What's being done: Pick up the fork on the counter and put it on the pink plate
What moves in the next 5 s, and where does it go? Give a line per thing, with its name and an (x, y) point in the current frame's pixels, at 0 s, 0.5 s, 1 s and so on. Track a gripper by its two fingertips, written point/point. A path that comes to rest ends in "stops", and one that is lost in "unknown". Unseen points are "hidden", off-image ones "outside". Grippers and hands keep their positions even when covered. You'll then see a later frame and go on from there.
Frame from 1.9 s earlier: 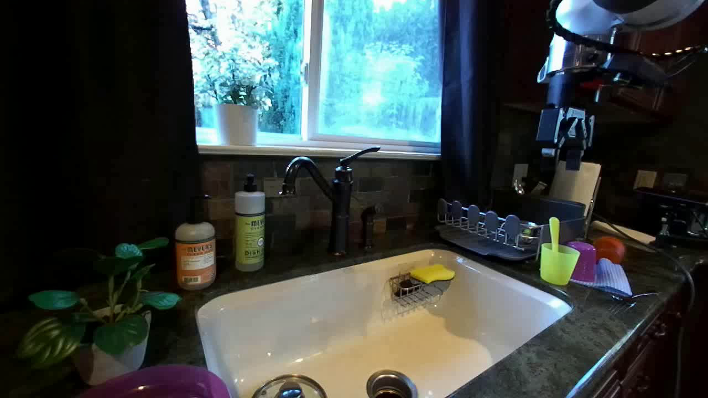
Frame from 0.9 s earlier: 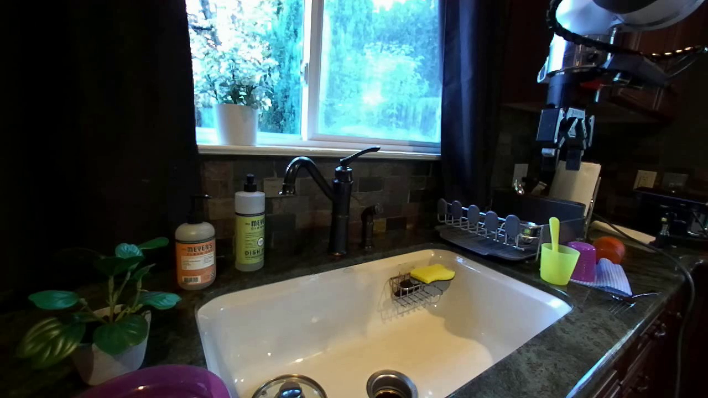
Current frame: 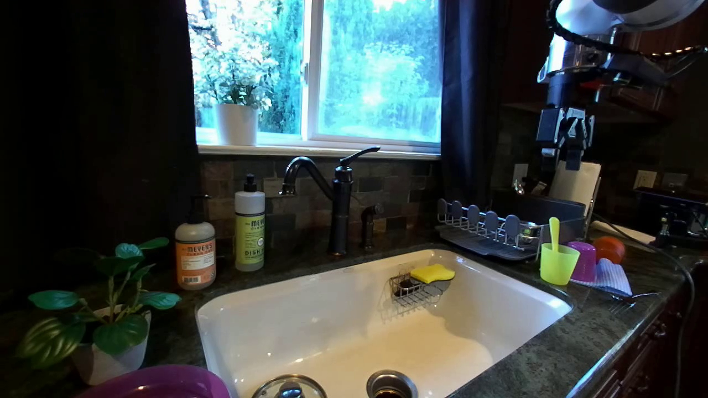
black robot gripper: (573, 169)/(550, 165) (573, 169)/(550, 165) (573, 169)/(550, 165) (573, 169)/(550, 165) (573, 169)/(550, 165) (593, 180)/(566, 176) (621, 193)/(590, 189) (684, 205)/(642, 200) (699, 206)/(651, 202) (696, 236)/(648, 227) (691, 255)/(642, 243)

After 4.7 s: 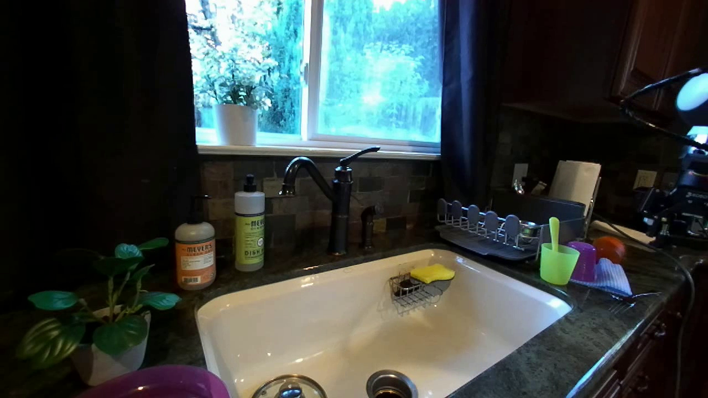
black robot gripper: (695, 250)/(647, 239) (687, 259)/(638, 248) (680, 269)/(628, 256) (666, 279)/(619, 266) (643, 288)/(608, 276) (636, 288)/(596, 276) (644, 281)/(592, 270) (644, 274)/(592, 261) (639, 270)/(594, 255) (643, 270)/(599, 255) (644, 275)/(594, 262)

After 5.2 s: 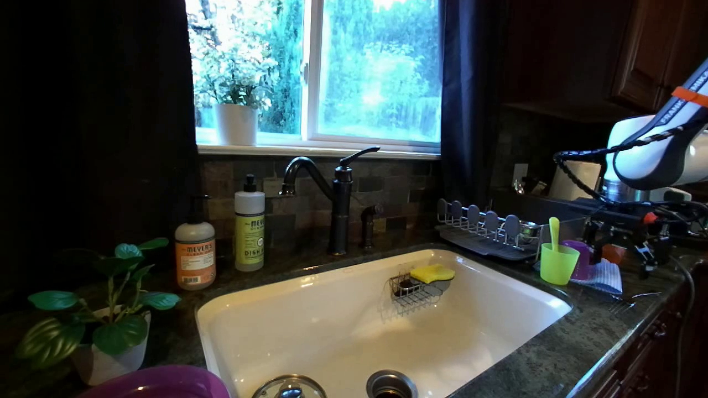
metal fork: (632, 301) (632, 301) (632, 301) (632, 301) (632, 301) (629, 299) (626, 292) (621, 275) (613, 250) (606, 225) (581, 208)
black robot gripper: (644, 277)/(592, 265) (671, 289)/(614, 275) (672, 289)/(618, 274) (664, 292)/(617, 279) (654, 299)/(617, 288) (638, 301)/(621, 296) (627, 295)/(622, 292) (622, 277)/(616, 275) (615, 252)/(610, 249) (608, 226)/(603, 224) (582, 209)/(577, 207)

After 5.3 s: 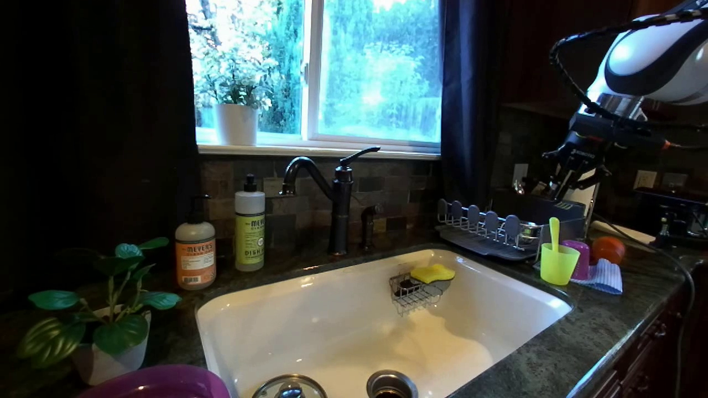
metal fork: (558, 200) (550, 199) (454, 196) (372, 208) (362, 209) (327, 250) (293, 291) (262, 328) (251, 332) (228, 347) (219, 393)
black robot gripper: (559, 200)/(553, 198) (549, 199)/(545, 197) (451, 196)/(447, 192) (369, 207)/(364, 203) (356, 207)/(351, 203) (323, 251)/(318, 247) (290, 296)/(285, 290) (260, 336)/(255, 329) (249, 339)/(245, 331) (227, 354)/(224, 346) (211, 397)/(208, 393)

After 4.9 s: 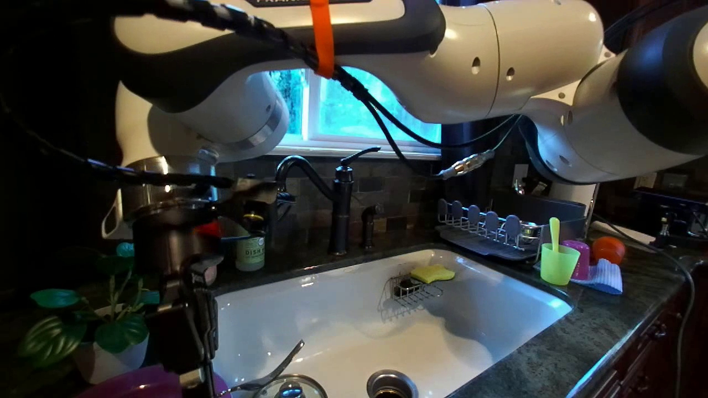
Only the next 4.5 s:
metal fork: (215, 395) (230, 388) (225, 373) (191, 363) (158, 354) (149, 357) (101, 388) (99, 397) (173, 395) (189, 395)
black robot gripper: (205, 397)/(202, 396) (226, 396)/(222, 386) (220, 384)/(216, 374) (187, 374)/(184, 364) (154, 364)/(152, 354) (144, 367)/(142, 357) (87, 397)/(87, 387) (76, 397)/(77, 397) (85, 397)/(94, 397) (70, 397)/(85, 384)

